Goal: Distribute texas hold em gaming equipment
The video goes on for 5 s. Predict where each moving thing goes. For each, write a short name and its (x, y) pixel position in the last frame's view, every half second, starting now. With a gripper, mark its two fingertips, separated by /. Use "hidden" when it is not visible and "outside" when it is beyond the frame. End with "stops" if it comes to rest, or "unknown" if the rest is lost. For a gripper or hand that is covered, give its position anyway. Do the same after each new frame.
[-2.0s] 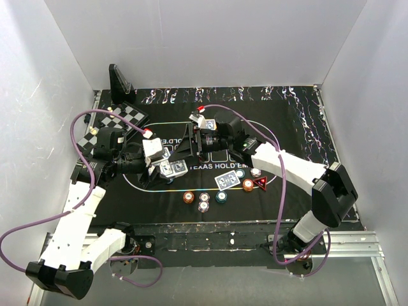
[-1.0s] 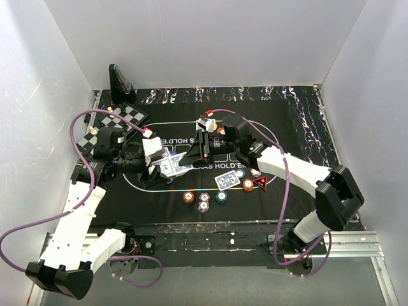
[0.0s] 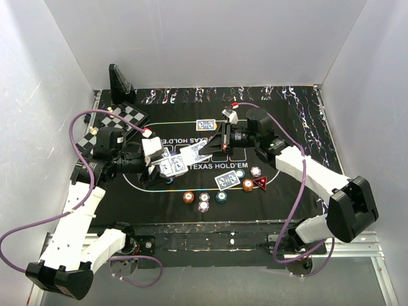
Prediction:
blue-backed playing card: (194, 153) (186, 131) (167, 148) (163, 151) stops
robot's right gripper: (199, 151)/(199, 151) (189, 129)/(189, 129) (162, 147)/(162, 147) (157, 141)/(160, 144) (158, 143)/(169, 150) (168, 122)/(179, 130) (183, 135)/(191, 141) (176, 152)/(184, 156) (173, 162)/(182, 165) (168, 168)/(176, 171) (169, 169)/(175, 172)

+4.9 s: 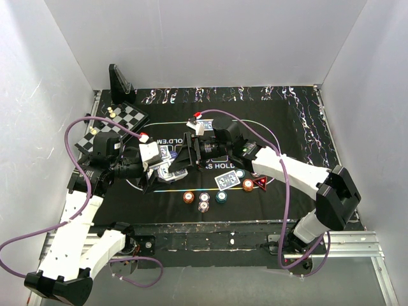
blue-backed playing card: (174, 170) (174, 168) (174, 167) (175, 167) (175, 167) (175, 167) (176, 166) (177, 165) (179, 163) (181, 163) (189, 160)
robot's right gripper: (168, 169)/(175, 172) (174, 170)/(178, 173) (177, 168)/(179, 170) (183, 164)/(183, 165) (184, 161)/(190, 166) (177, 168)/(182, 172) (178, 166)/(179, 167) (181, 165)/(182, 166) (183, 163)/(187, 166) (190, 159)/(191, 160) (199, 156)/(199, 156)

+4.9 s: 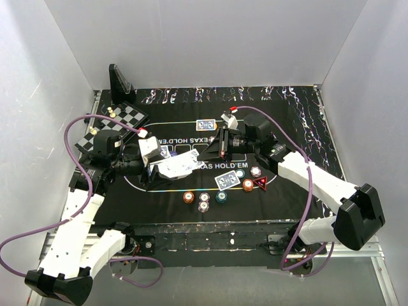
blue-backed playing card: (188, 161) (194, 155) (203, 145) (207, 129) (205, 123) (206, 119) stops
robot's right gripper: (198, 157)/(198, 157) (205, 149)/(205, 149) (213, 140)/(213, 140) (216, 118)/(216, 118) (210, 116)/(210, 116) (213, 108)/(218, 112) (215, 111)/(223, 120) (193, 147)/(196, 152) (180, 162)/(183, 166) (178, 164)/(178, 165) (176, 167)/(177, 167)

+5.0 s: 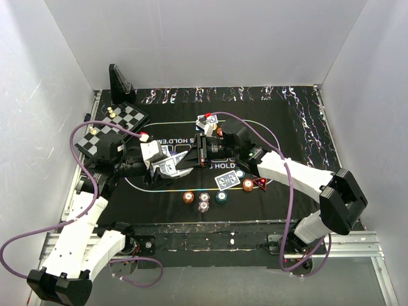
blue-backed playing card: (180, 164) (179, 166) (179, 168) (178, 169) (178, 171) (179, 172) (179, 171) (180, 170) (181, 170) (189, 167) (192, 167)
robot's left gripper: (171, 161)/(176, 177) (170, 164)/(173, 180) (169, 164)/(173, 180) (169, 166)/(173, 182) (170, 169)/(174, 184) (172, 172)/(175, 187) (172, 169)/(175, 184) stops
robot's right gripper: (176, 167)/(177, 167) (175, 169)/(176, 170) (177, 169)/(182, 172) (179, 168)/(181, 170) (187, 165)/(189, 166) (182, 162)/(190, 165) (178, 170)/(186, 172) (183, 171)/(188, 172) (189, 169)/(189, 169) (197, 166)/(197, 166) (198, 164)/(201, 165)

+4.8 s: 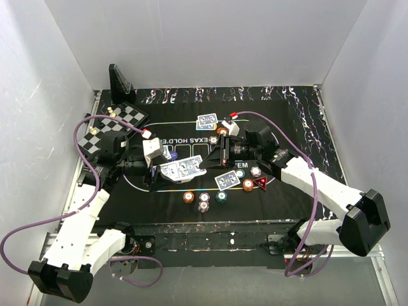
blue-backed playing card: (192, 167) (192, 166) (193, 164) (192, 163) (191, 165) (191, 165) (191, 167) (192, 169) (193, 170) (196, 170) (200, 169)
robot's right gripper: (200, 165)/(200, 165) (193, 163)/(198, 167) (183, 167)/(187, 171) (183, 167)/(183, 167) (184, 170)/(185, 170) (183, 169)/(183, 169) (182, 169)/(184, 171) (185, 169)/(190, 172) (192, 168)/(196, 171) (196, 171)/(200, 173) (202, 170)/(205, 171)

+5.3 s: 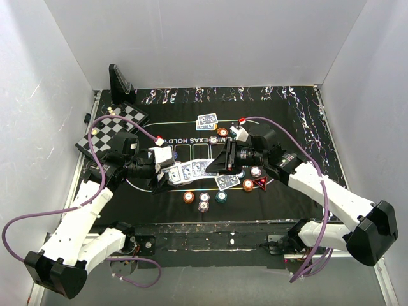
blue-backed playing card: (205, 168) (208, 166) (214, 163) (226, 165) (233, 170) (232, 177) (228, 181) stops
robot's right gripper: (207, 169)/(208, 169) (211, 167)/(211, 167) (216, 163)/(216, 163) (232, 155)/(232, 155) (233, 172)/(233, 172) (236, 175)/(241, 178) (232, 153)/(242, 160) (202, 160)/(209, 164) (191, 166)/(199, 170) (194, 166)/(196, 168) (202, 169)/(203, 169)

